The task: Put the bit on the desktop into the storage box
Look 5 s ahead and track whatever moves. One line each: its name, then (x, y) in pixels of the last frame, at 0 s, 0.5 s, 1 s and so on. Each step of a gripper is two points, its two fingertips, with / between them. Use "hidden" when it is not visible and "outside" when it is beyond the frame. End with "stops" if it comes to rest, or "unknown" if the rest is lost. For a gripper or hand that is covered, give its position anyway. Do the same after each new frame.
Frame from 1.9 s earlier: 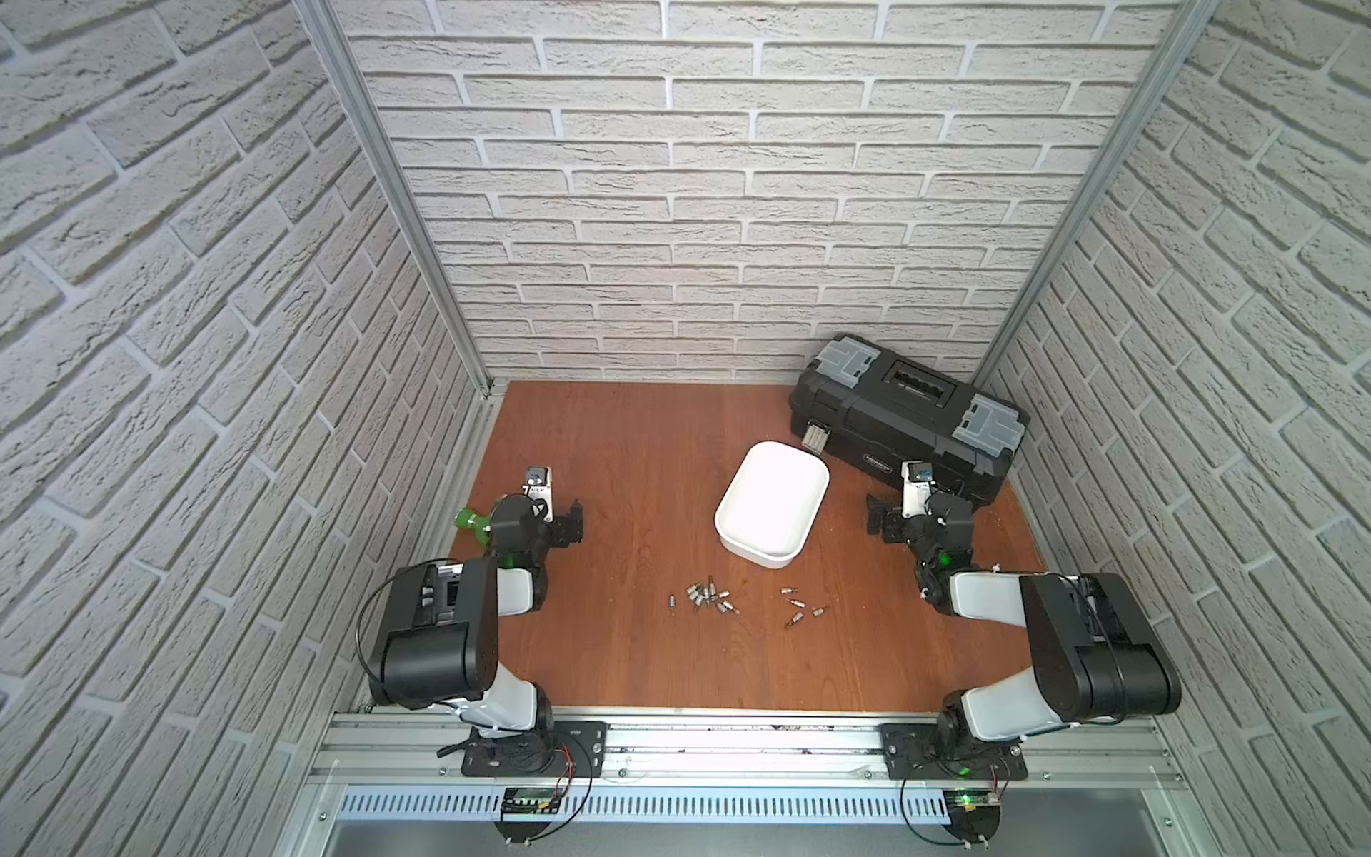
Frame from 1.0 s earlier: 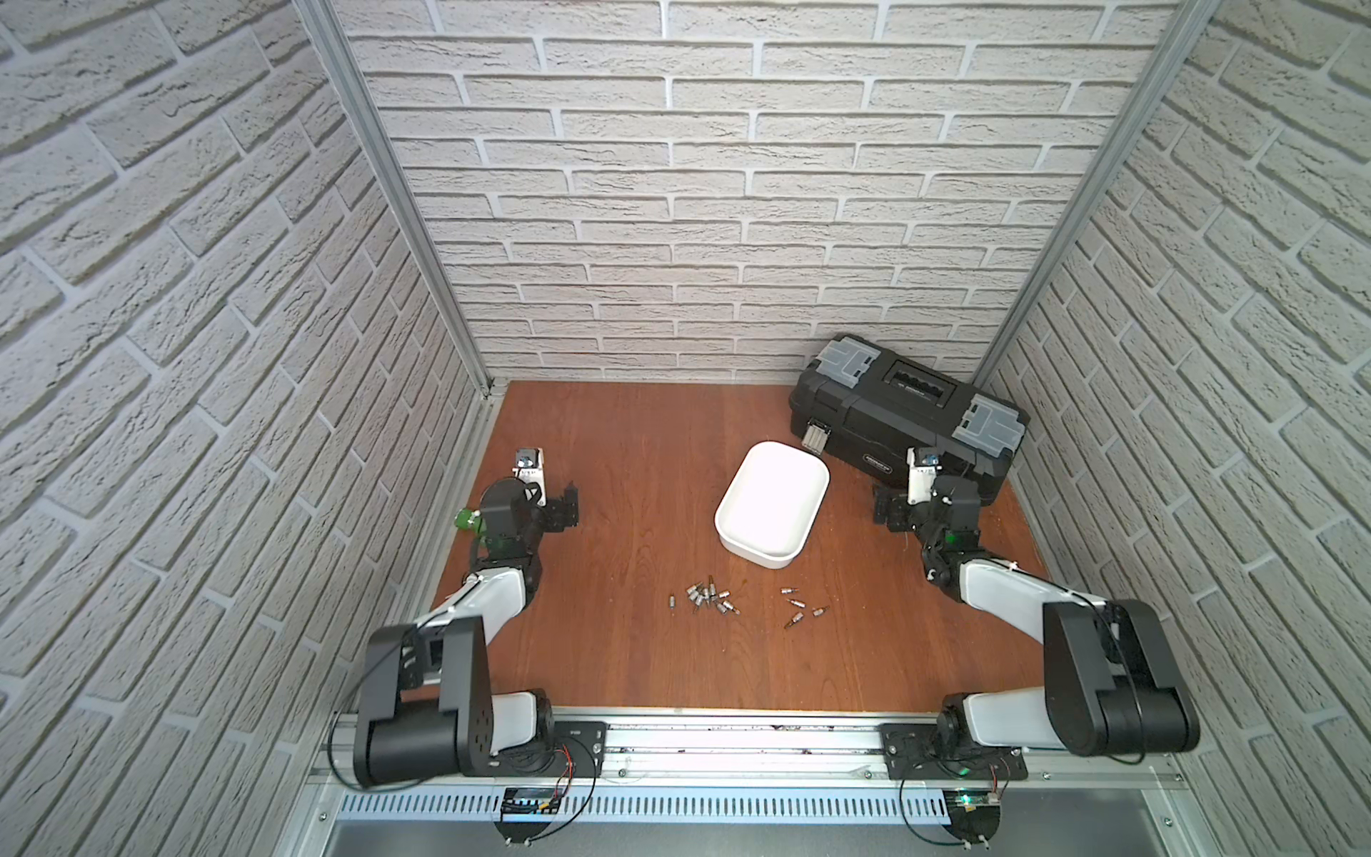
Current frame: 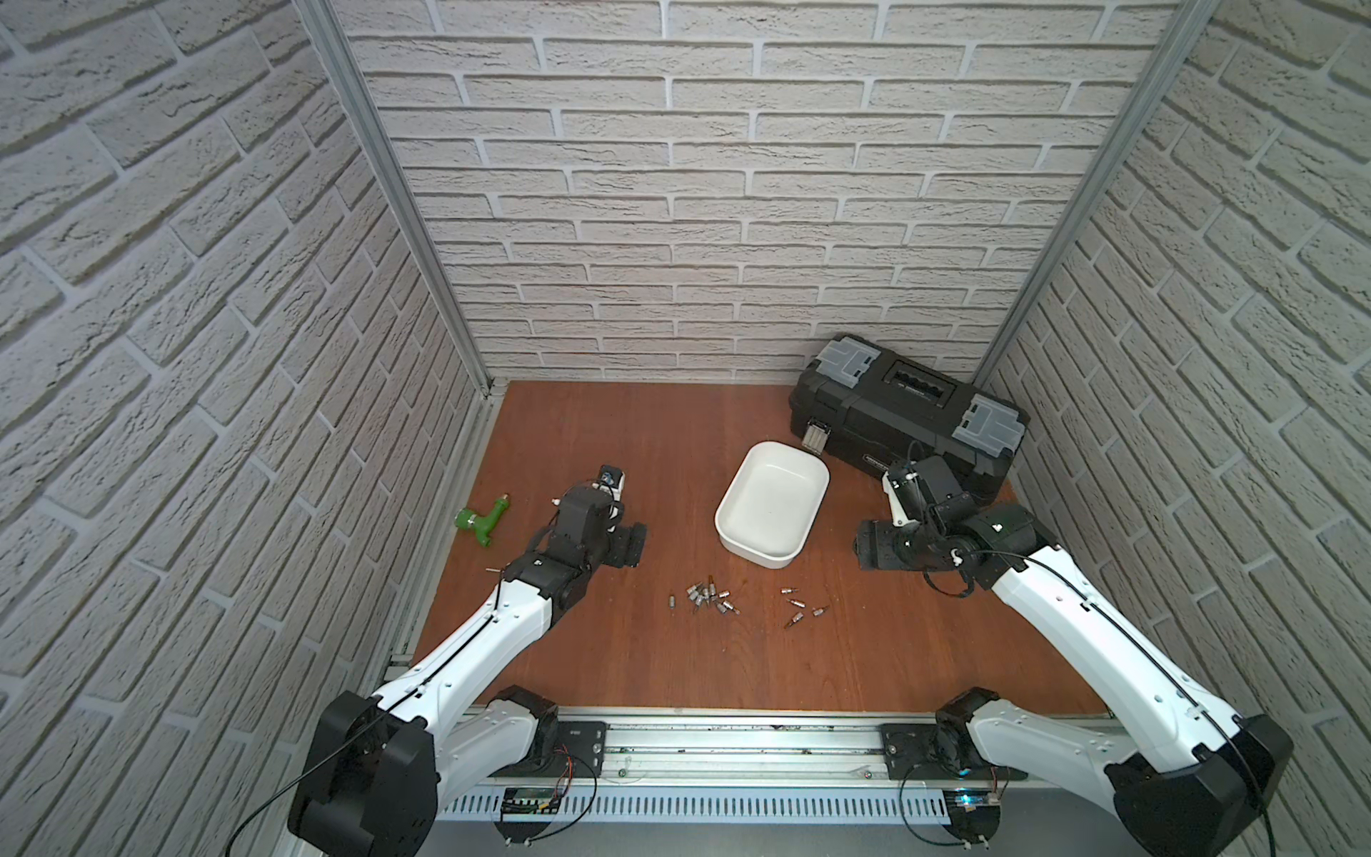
robot's right gripper: (855, 547)/(907, 548) (827, 586)/(874, 587) (813, 603)/(849, 610) (811, 610)/(835, 616) (810, 611)/(825, 616) (813, 611)/(819, 613) (814, 567)/(821, 568) (781, 498)/(788, 498) (763, 506)/(769, 506) (757, 517)/(763, 516) (754, 517)/(770, 515)

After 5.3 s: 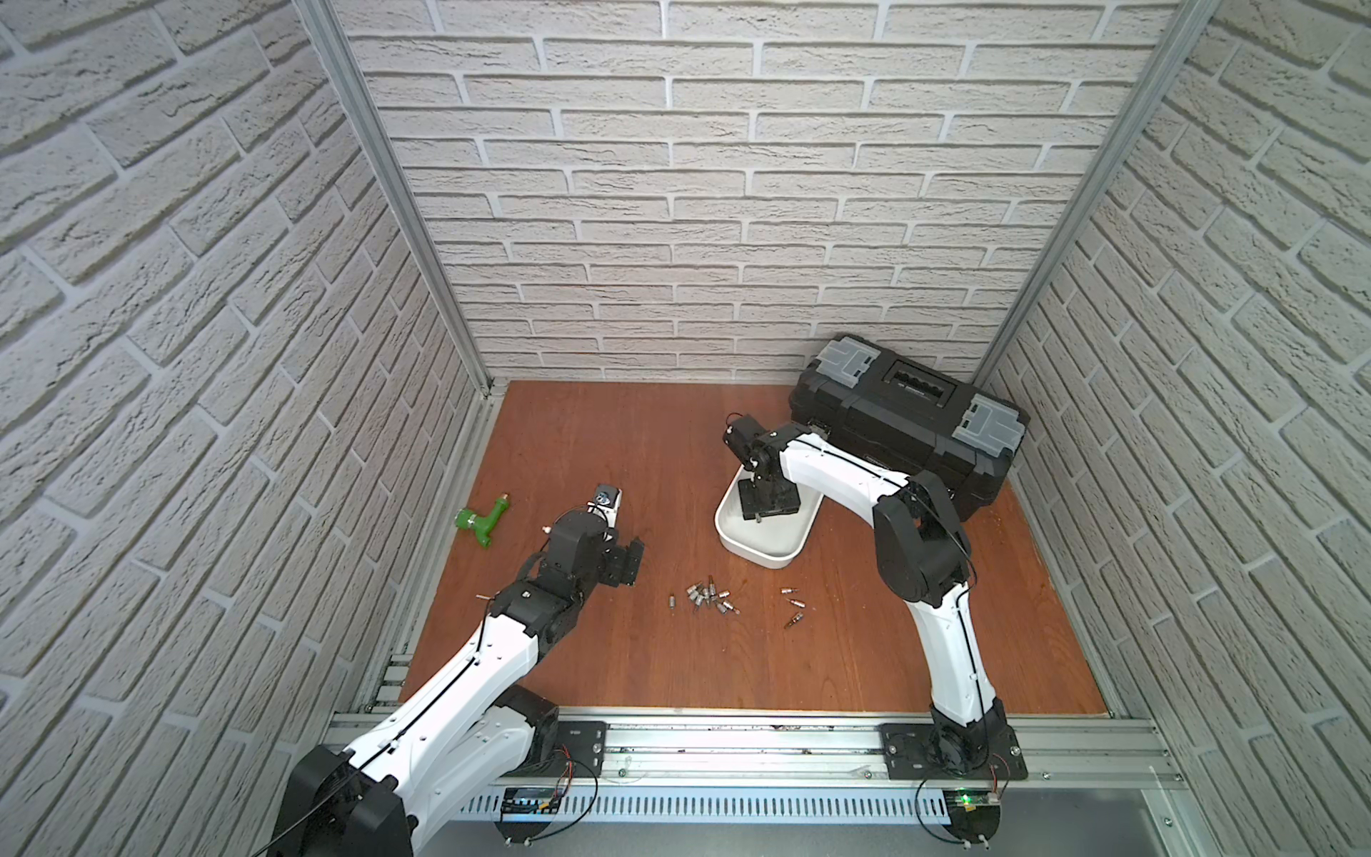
robot's left gripper: (583, 526)/(636, 541) (585, 524)/(638, 538) (599, 524)/(651, 540) (611, 541)/(664, 555) (626, 569)/(680, 580) (645, 580)/(687, 591) (660, 588)/(686, 596) (663, 599)/(683, 604) (665, 604)/(679, 607) (668, 603)/(675, 605) (670, 592)/(676, 594)
robot's right gripper: (752, 515)/(779, 511) (753, 493)/(804, 487) (793, 511)/(849, 507) (838, 548)/(897, 546) (853, 569)/(913, 568) (859, 578)/(920, 577) stops

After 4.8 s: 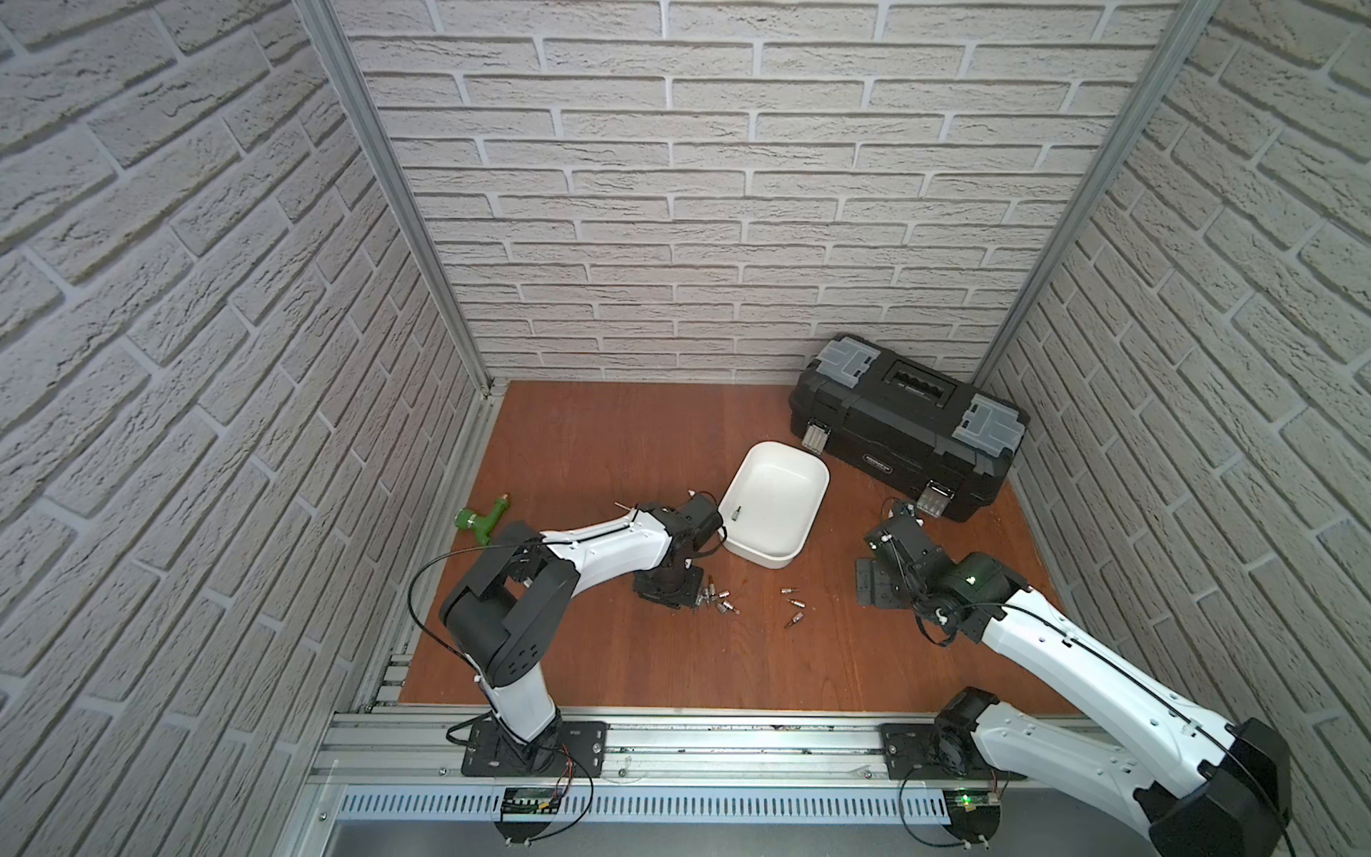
robot's left gripper: (668, 601)/(674, 603) (681, 565)/(686, 566) (716, 502)/(722, 504) (746, 492)/(751, 495) (750, 503)/(754, 505) (748, 514)/(755, 518) (744, 514)/(759, 522) (735, 491)/(768, 508) (698, 481)/(745, 507) (624, 497)/(677, 512) (588, 511)/(642, 517)
robot's right gripper: (863, 575)/(923, 576) (865, 574)/(926, 574) (866, 569)/(927, 571) (869, 570)/(931, 572) (870, 569)/(931, 571) (872, 570)/(933, 572) (872, 570)/(934, 571) (873, 567)/(935, 565) (858, 564)/(918, 558) (816, 592)/(873, 582) (776, 614)/(827, 608)

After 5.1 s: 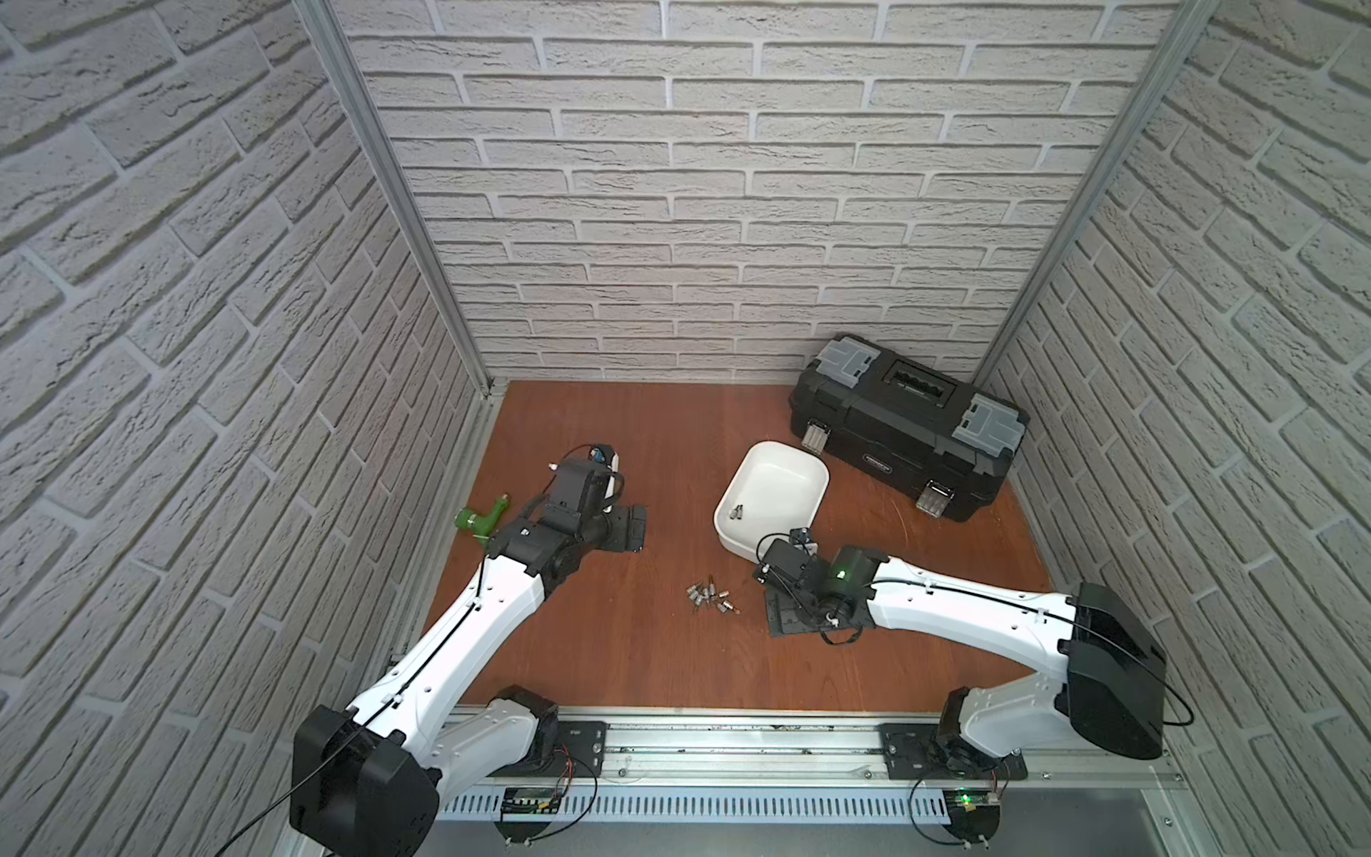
robot's right gripper: (775, 616)/(825, 611) (775, 628)/(806, 626) (775, 622)/(803, 622) (784, 619)/(798, 620) (796, 621)/(803, 621) (796, 588)/(803, 587) (791, 514)/(798, 513) (769, 504)/(775, 503) (768, 516)/(774, 515) stops

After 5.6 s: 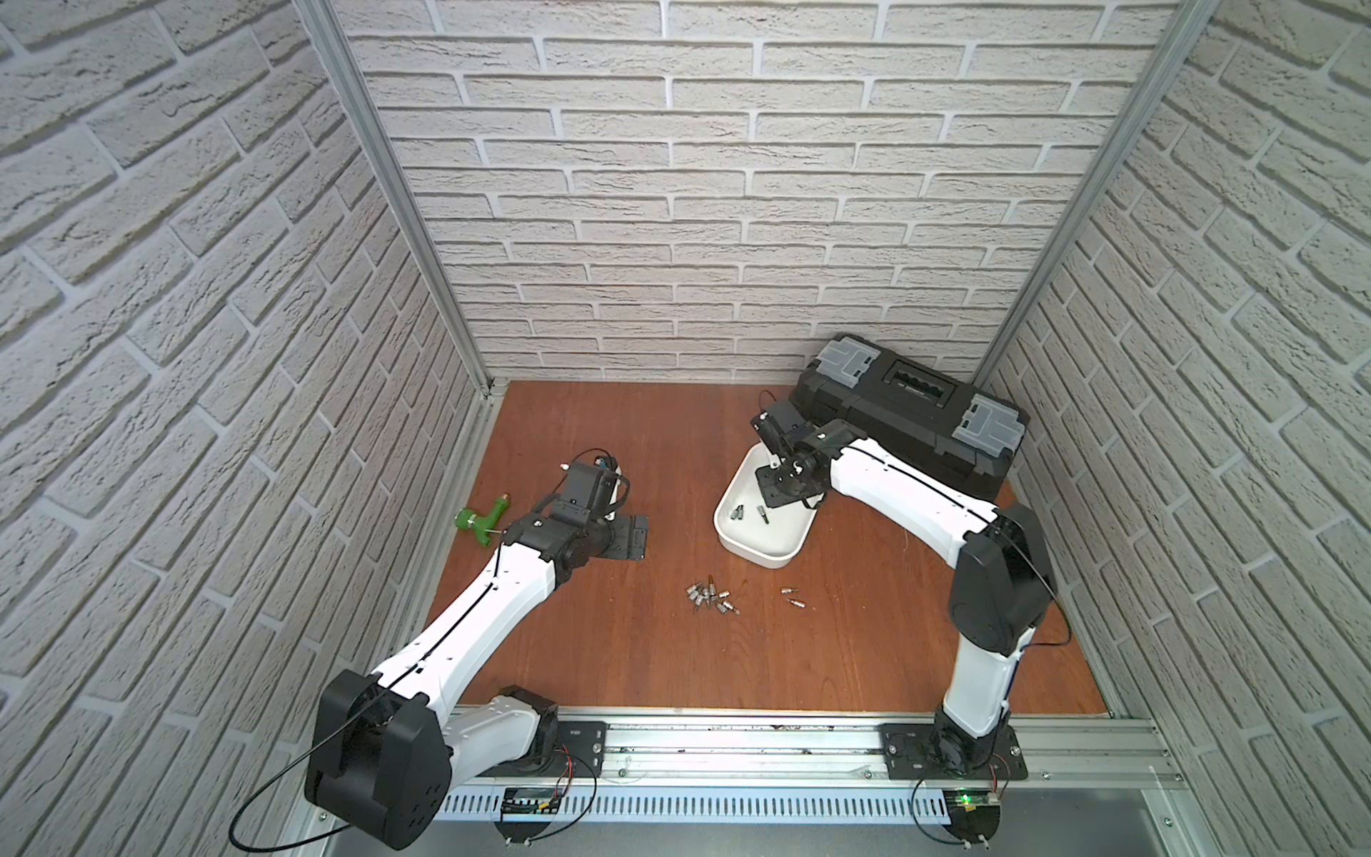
robot's right gripper: (770, 494)/(788, 488) (793, 520)/(824, 508) (797, 586)/(833, 562) (789, 608)/(821, 586) (786, 614)/(810, 597) (788, 612)/(805, 600) (790, 608)/(799, 602) (795, 610)/(802, 605) (794, 600)/(801, 596) (785, 576)/(792, 572) (779, 502)/(786, 499)

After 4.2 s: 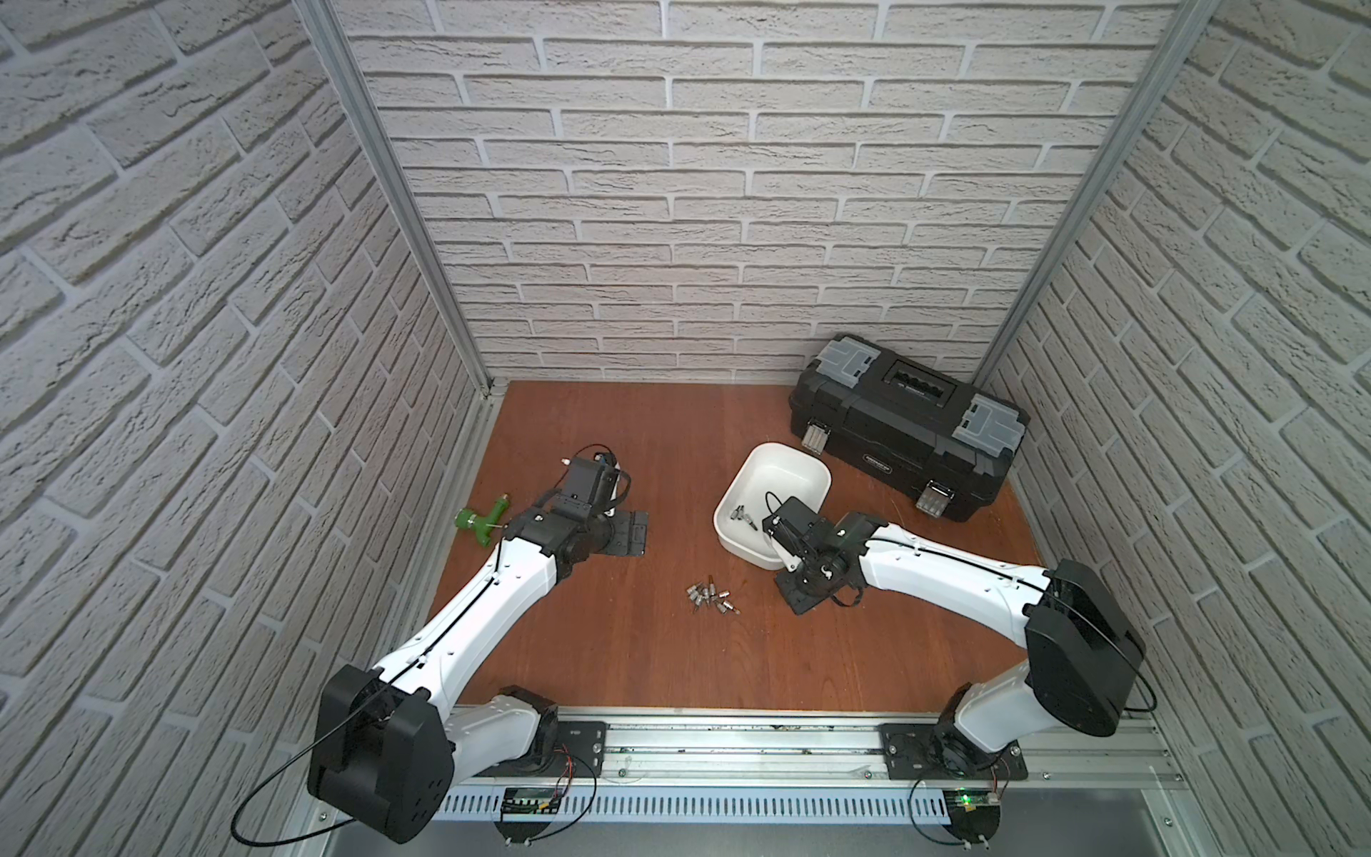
robot's left gripper: (586, 526)/(640, 529) (586, 525)/(640, 529) (584, 523)/(638, 527) (584, 522)/(638, 526) (585, 522)/(639, 526) (589, 520)/(643, 525) (617, 525)/(670, 539) (641, 538)/(683, 556) (669, 553)/(693, 568) (681, 573)/(695, 583) (689, 583)/(701, 590)
robot's right gripper: (792, 596)/(799, 592) (783, 545)/(790, 541) (774, 501)/(781, 498) (768, 511)/(774, 508) (769, 516)/(777, 512) (767, 512)/(784, 505) (788, 492)/(815, 481) (825, 515)/(879, 503) (847, 553)/(902, 547) stops

